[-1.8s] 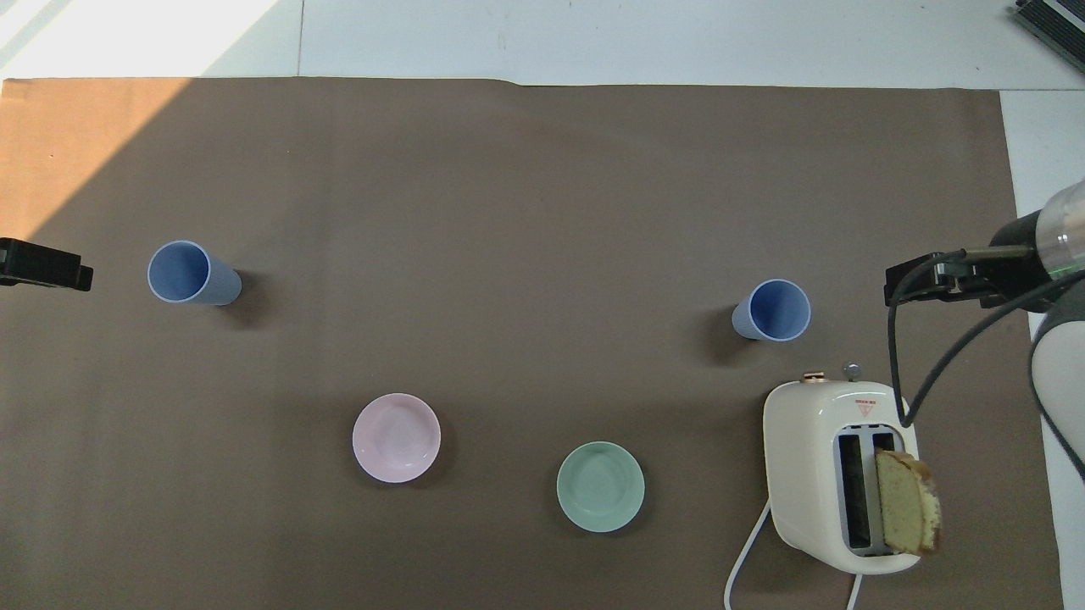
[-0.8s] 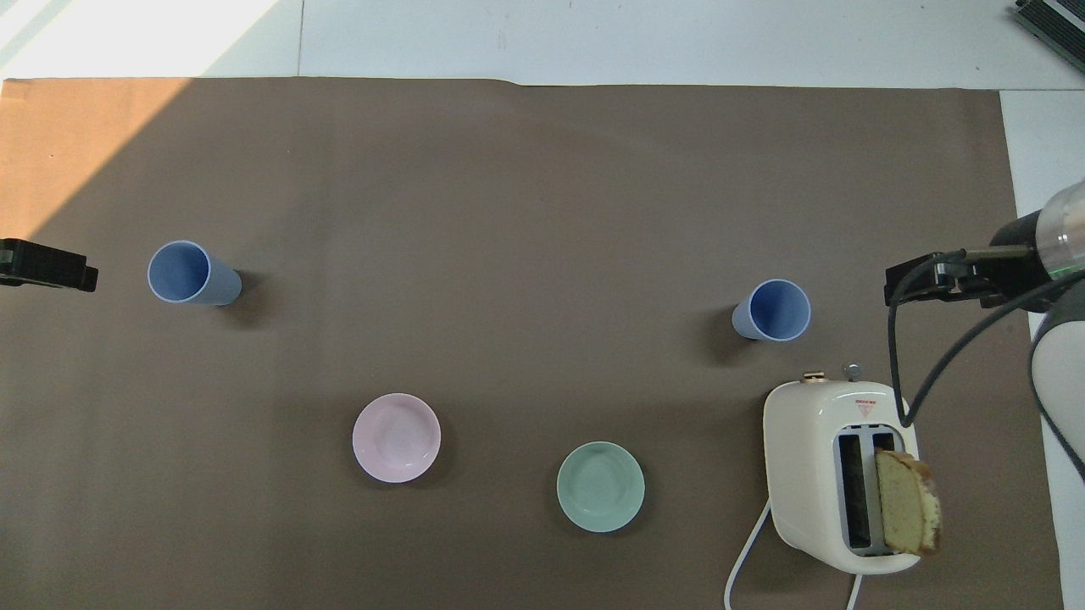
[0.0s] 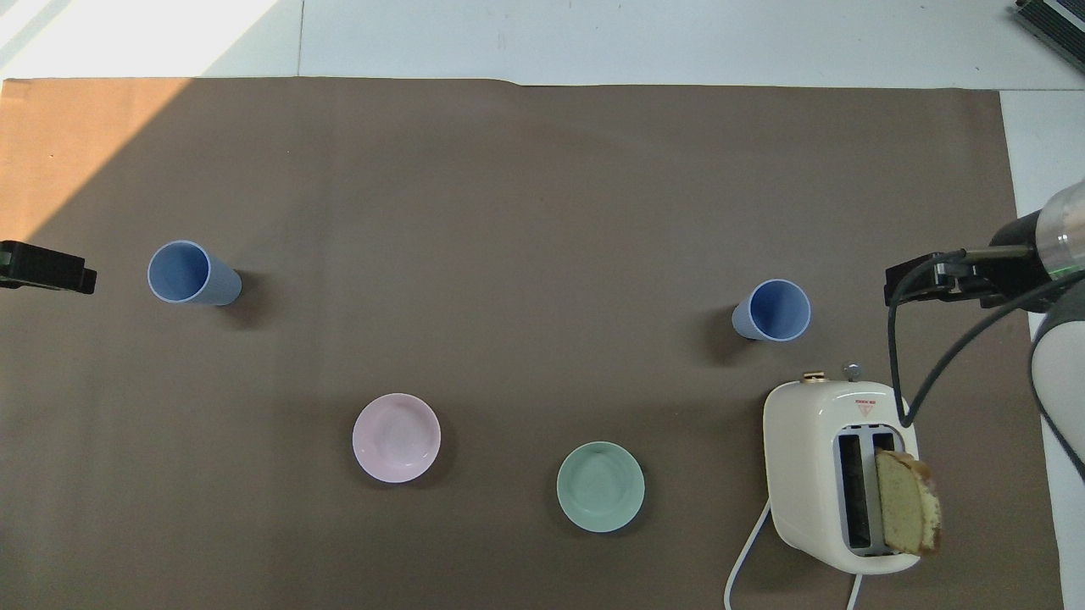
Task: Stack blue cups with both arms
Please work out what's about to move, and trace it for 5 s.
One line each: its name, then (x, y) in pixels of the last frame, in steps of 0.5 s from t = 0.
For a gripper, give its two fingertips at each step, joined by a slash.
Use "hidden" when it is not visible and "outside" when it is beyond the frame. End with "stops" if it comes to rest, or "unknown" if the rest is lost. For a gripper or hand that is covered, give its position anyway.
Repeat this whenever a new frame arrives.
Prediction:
blue cup: (192, 274) (192, 274) (192, 274) (192, 274) (192, 274) (192, 274) (192, 274) (192, 274) (192, 274) (201, 270) (286, 270)
robot's left gripper: (83, 280)/outside (83, 280)/outside (83, 280)/outside (83, 280)/outside (83, 280)/outside (79, 268)/outside (76, 255)/outside (125, 248)/(50, 241) (174, 267)/(122, 264) (168, 267)/(165, 266) (266, 256)/(263, 256)

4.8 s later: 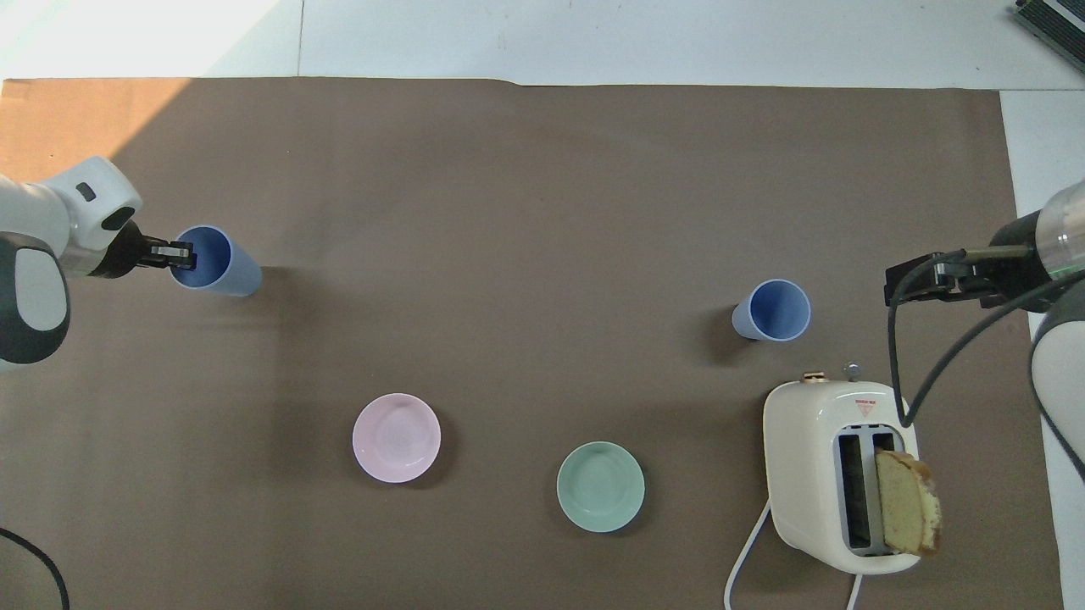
blue cup: (214, 263) (395, 280) (486, 315) (500, 324) stops
blue cup: (773, 312) (773, 312) (773, 312) (773, 312) (773, 312) (773, 312) (773, 312) (773, 312) (773, 311) (761, 293) (669, 280)
robot's left gripper: (198, 258)/(195, 258) (376, 272)/(373, 272) (470, 315)/(467, 315) (484, 309)/(434, 311) (291, 278)/(219, 274) (103, 264)/(12, 256) (47, 262)/outside stops
robot's right gripper: (980, 295)/(890, 294) (980, 295)/(890, 294) (980, 295)/(890, 294) (980, 295)/(890, 294) (952, 288)/(867, 288) (877, 281)/(807, 280) (838, 291)/(774, 292) (822, 298)/(761, 300) (801, 300)/(775, 303) (796, 290)/(793, 291) (698, 284)/(695, 284)

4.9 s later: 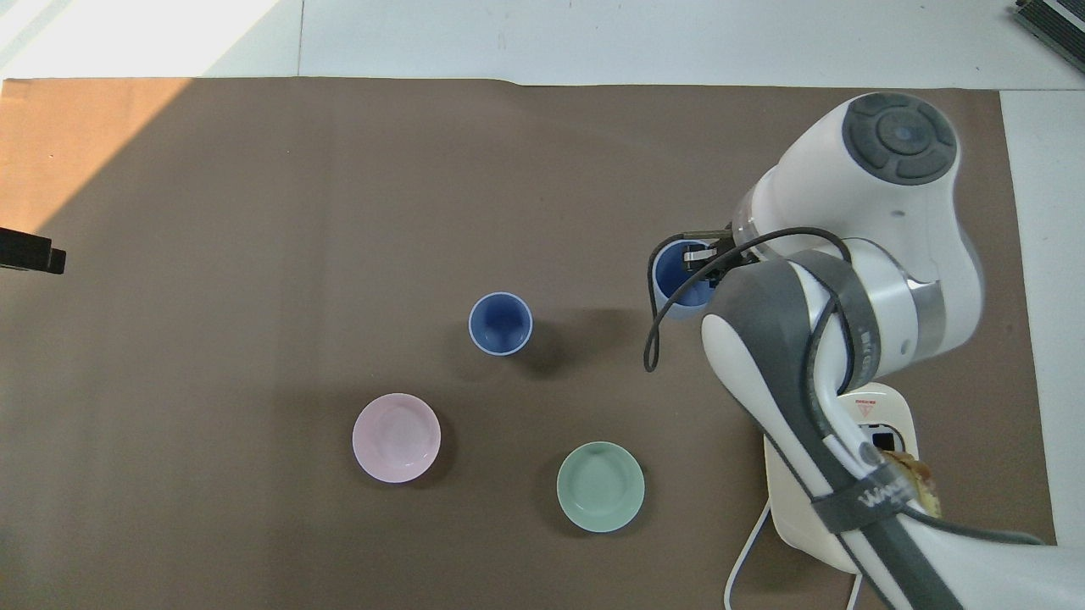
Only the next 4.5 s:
blue cup: (685, 278) (553, 297) (518, 297) (499, 298) (495, 307) (498, 318) stops
robot's right gripper: (714, 280)/(711, 280) (592, 304)/(588, 303) (551, 307)/(548, 306) (535, 304)/(532, 304) (529, 311)/(527, 311) (544, 314)/(510, 309) (604, 283)/(532, 271) (759, 227)/(677, 233) (935, 209)/(842, 220) (963, 242)/(878, 247)

